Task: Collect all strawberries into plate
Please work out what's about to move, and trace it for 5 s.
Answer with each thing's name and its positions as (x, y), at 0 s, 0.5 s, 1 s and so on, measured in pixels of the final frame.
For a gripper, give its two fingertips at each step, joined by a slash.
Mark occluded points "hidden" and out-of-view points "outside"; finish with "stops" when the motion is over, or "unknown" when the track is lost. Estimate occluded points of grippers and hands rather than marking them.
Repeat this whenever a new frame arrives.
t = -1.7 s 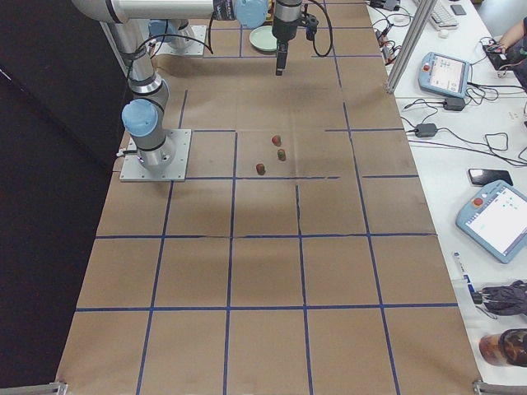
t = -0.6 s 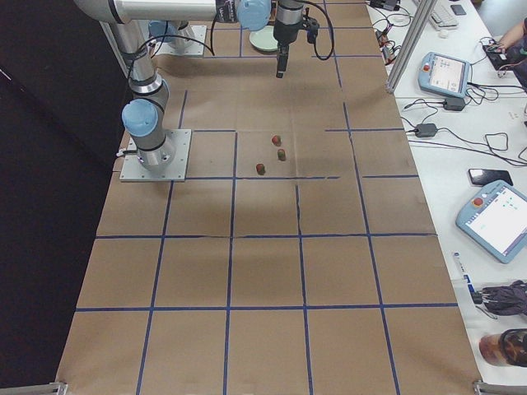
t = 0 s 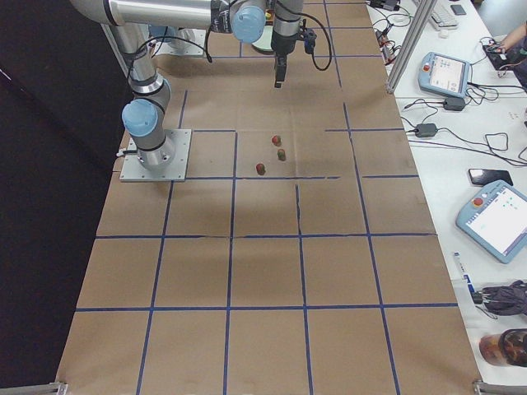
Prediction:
red strawberry: (277, 141) (277, 141) (277, 141) (277, 141) (277, 141) (277, 139) (278, 138) (278, 123) (278, 101) (278, 82) (278, 85)
robot's right gripper: (277, 71)/(278, 88) (277, 94)/(277, 110) (278, 113)/(278, 129) (280, 128)/(280, 144) (275, 131)/(274, 146) (275, 133)/(274, 145) (276, 137)/(275, 142) (283, 130)/(283, 135) (282, 105)/(281, 110) (277, 80)/(276, 85) (277, 83)/(276, 88)

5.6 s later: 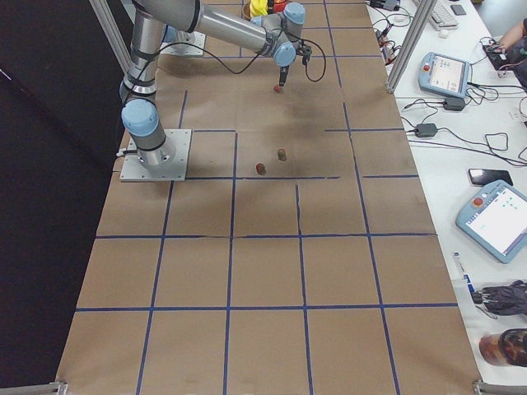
dark strawberry with green top: (282, 154) (282, 154) (282, 154) (282, 154) (282, 154) (282, 153) (283, 152) (284, 149) (283, 134) (283, 119) (282, 106)
robot's left gripper: (271, 4)/(270, 15) (277, 16)/(277, 26) (287, 45)/(287, 55) (283, 71)/(284, 81) (282, 83)/(283, 93) (277, 83)/(277, 93) (277, 82)/(278, 91) (279, 83)/(279, 92) (278, 87)/(278, 91) (281, 65)/(281, 68) (271, 31)/(270, 35)
robot's right gripper: (283, 74)/(281, 86) (288, 79)/(286, 94) (285, 106)/(284, 123) (288, 132)/(287, 149) (285, 142)/(285, 159) (281, 144)/(281, 160) (281, 150)/(281, 157) (283, 148)/(283, 155) (286, 137)/(286, 144) (286, 128)/(286, 135) (280, 98)/(279, 104)

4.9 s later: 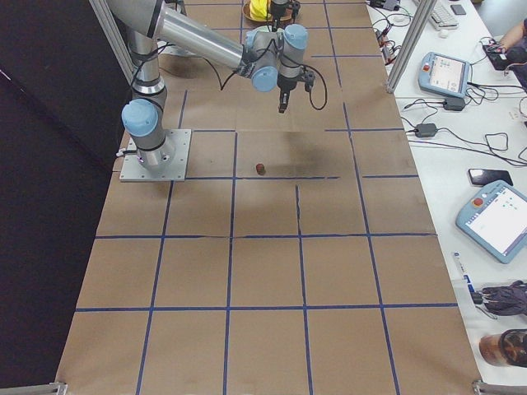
dark strawberry with green top: (282, 108) (280, 100) (278, 92) (279, 88) (283, 90) hidden hidden hidden hidden (284, 87) (281, 68)
robot's left gripper: (274, 36)/(273, 40) (266, 28)/(265, 32) (267, 27)/(266, 34) (270, 28)/(269, 38) (272, 35)/(272, 45) (275, 52)/(278, 61) (282, 70)/(285, 80) (283, 79)/(286, 89) (283, 83)/(285, 93) (283, 87)/(284, 93) (285, 83)/(286, 88)
robot's right gripper: (282, 106)/(281, 112) (275, 81)/(274, 87) (274, 83)/(273, 88) (279, 76)/(277, 86) (282, 65)/(280, 79) (280, 92)/(280, 109) (274, 134)/(276, 152) (264, 150)/(266, 168) (262, 157)/(263, 175) (258, 161)/(258, 175) (258, 165)/(258, 171)

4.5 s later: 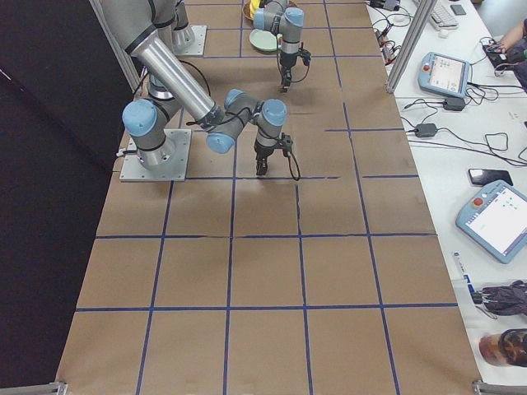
dark strawberry with green top: (284, 89) (281, 69) (278, 50) (273, 35) hidden hidden hidden hidden hidden hidden hidden
red strawberry: (260, 169) (266, 162) (271, 155) (278, 137) (279, 106) (280, 79) (280, 82) (280, 86) stops
robot's left gripper: (283, 86)/(285, 93) (285, 85)/(286, 89) (286, 54)/(285, 59) (274, 33)/(272, 38) (265, 31)/(263, 36) (267, 28)/(263, 38) (270, 34)/(267, 44) (273, 40)/(272, 50) (275, 46)/(275, 55) (282, 62)/(283, 72) (285, 79)/(287, 89)
robot's right gripper: (258, 161)/(259, 175) (257, 165)/(258, 171) (266, 162)/(267, 168) (278, 135)/(278, 141) (281, 94)/(281, 98) (278, 79)/(278, 83) (277, 86)/(277, 90) (280, 75)/(278, 87) (282, 70)/(280, 85) (277, 67)/(276, 85) (274, 57)/(273, 74)

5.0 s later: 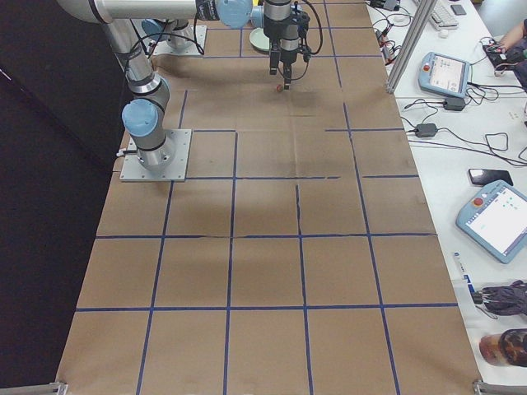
red strawberry: (280, 88) (280, 88) (280, 88) (280, 88) (280, 86) (281, 79) hidden hidden hidden (267, 32) (267, 32)
robot's left gripper: (285, 79)/(286, 89) (283, 81)/(284, 92) (282, 84)/(283, 92) (281, 88)/(281, 92) (280, 88)/(280, 92) (282, 82)/(282, 86) (283, 45)/(282, 49) (271, 31)/(270, 35) (269, 29)/(266, 36) (270, 26)/(268, 36) (274, 17)/(273, 29)

